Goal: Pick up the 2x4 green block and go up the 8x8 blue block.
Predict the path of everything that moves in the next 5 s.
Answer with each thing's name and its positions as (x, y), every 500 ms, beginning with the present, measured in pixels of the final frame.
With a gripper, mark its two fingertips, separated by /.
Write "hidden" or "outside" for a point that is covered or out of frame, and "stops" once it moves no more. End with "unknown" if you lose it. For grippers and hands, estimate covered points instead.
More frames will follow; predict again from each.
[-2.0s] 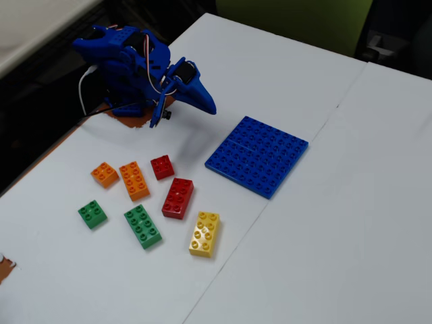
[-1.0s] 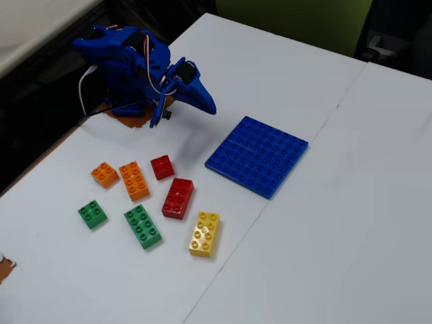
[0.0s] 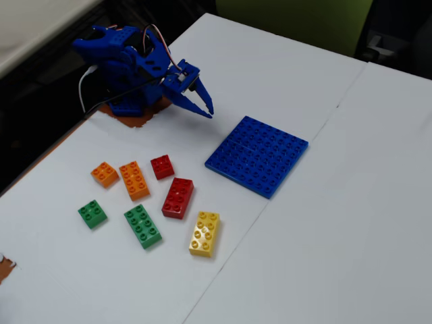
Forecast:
green 2x4 block: (142, 226) (142, 226) (142, 226) (142, 226) (142, 226) (142, 226) (141, 227) (137, 209) (186, 126) (254, 110) (254, 114)
gripper: (211, 125)/(211, 125) (198, 128)/(199, 127) (173, 139)/(178, 136) (139, 189)/(155, 178) (119, 219)/(141, 209) (120, 233)/(148, 223) (131, 242)/(154, 234) (131, 224)/(148, 218) (181, 140)/(199, 132) (259, 130)/(271, 118) (254, 127)/(266, 116)

